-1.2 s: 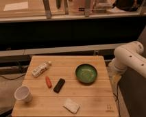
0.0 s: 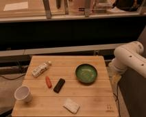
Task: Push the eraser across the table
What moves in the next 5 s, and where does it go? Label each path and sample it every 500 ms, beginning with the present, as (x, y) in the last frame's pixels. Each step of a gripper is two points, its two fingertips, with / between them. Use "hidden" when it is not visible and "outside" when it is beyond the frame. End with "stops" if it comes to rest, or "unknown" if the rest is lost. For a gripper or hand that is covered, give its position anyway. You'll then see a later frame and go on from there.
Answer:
robot's right gripper: (113, 85)/(108, 69) (113, 85)/(108, 69) (111, 85)/(107, 68) (104, 83)/(99, 67) (95, 84)/(89, 68) (88, 86)/(81, 71) (84, 88)/(77, 74) (82, 89)/(74, 76) (80, 90)/(73, 77) (78, 89)/(72, 78) (76, 87)/(72, 81)

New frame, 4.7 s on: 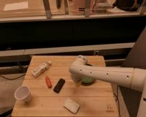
black eraser: (59, 86) (59, 86) (59, 86) (59, 86) (59, 86) (58, 87) (56, 87) (56, 87) (56, 87) (55, 88) (55, 88)
robot's right gripper: (77, 89)/(71, 79) (74, 86)/(72, 82) (72, 84)/(71, 83) (68, 84)/(68, 83) (66, 84)/(65, 83) (62, 84)/(61, 83) (59, 84)/(58, 83) (58, 85)/(57, 84) (57, 84)/(56, 83) (57, 84)/(56, 83) (56, 83)/(55, 83)

